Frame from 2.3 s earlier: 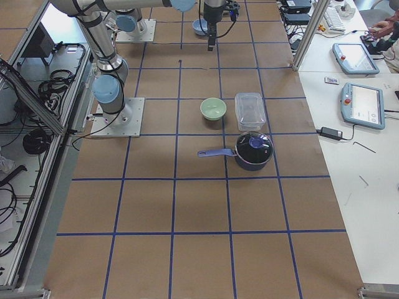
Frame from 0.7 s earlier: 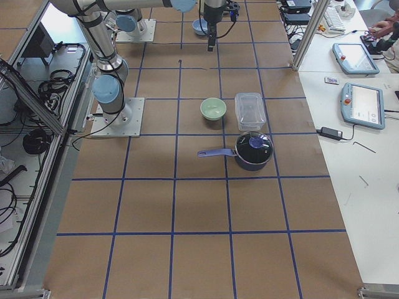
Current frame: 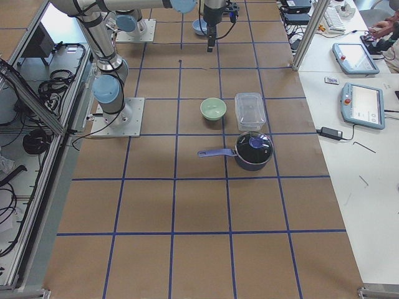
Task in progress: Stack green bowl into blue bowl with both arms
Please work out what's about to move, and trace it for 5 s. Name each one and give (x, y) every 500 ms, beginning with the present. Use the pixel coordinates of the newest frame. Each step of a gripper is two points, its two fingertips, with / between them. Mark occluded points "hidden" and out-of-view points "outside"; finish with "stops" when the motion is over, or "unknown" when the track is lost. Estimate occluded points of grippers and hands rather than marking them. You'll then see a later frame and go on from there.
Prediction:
robot's left gripper: outside outside outside outside outside/(209, 3) (203, 6)/(203, 15) (202, 20)/(201, 29) (201, 29)/(200, 35) (202, 33)/(202, 33) (206, 35)/(206, 36) (205, 46)/(205, 46)
robot's right gripper: (209, 39)/(210, 52) (209, 39)/(210, 52) (209, 39)/(210, 52) (211, 42)/(212, 54) (218, 60)/(219, 72) (217, 77)/(217, 89) (216, 86)/(215, 98) (214, 91)/(214, 103) (212, 95)/(211, 107) (210, 103)/(210, 109) (212, 104)/(212, 105)

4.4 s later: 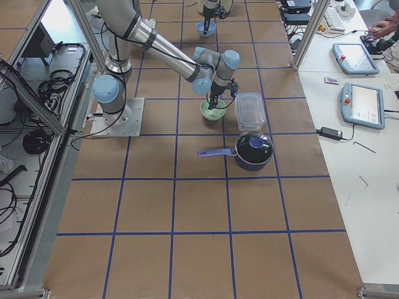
green bowl: (213, 109) (215, 108) (217, 107) (219, 106) (220, 106) (221, 105) (224, 100) (227, 87) (229, 70) (229, 61) (226, 58)
blue bowl: (206, 29) hidden hidden hidden hidden hidden hidden hidden (219, 64) stops
robot's left gripper: (205, 34)/(205, 34) (206, 43)/(206, 43) (205, 54)/(205, 55) (216, 62)/(216, 62) (217, 66)/(217, 68) (219, 51)/(218, 60) (217, 26)/(216, 34) (209, 4)/(208, 13) outside/(206, 2) outside/(209, 0) outside/(209, 0)
robot's right gripper: (211, 101)/(210, 109) (211, 105)/(211, 106) (215, 101)/(215, 102) (219, 98)/(219, 98) (220, 98)/(220, 99) (220, 97)/(220, 98) (224, 94)/(224, 94) (227, 79)/(227, 80) (230, 61)/(230, 62) (231, 52)/(231, 53) (229, 50)/(229, 51)

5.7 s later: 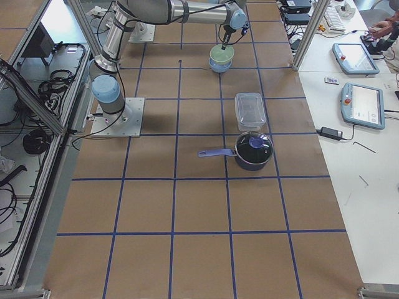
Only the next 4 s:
robot's right gripper: (223, 49)/(223, 50) (221, 51)/(221, 51) (223, 48)/(221, 53) (232, 42)/(229, 51) (233, 45)/(230, 56) (223, 54)/(222, 67) (214, 51)/(214, 63) (211, 44)/(210, 57) (210, 43)/(209, 55)

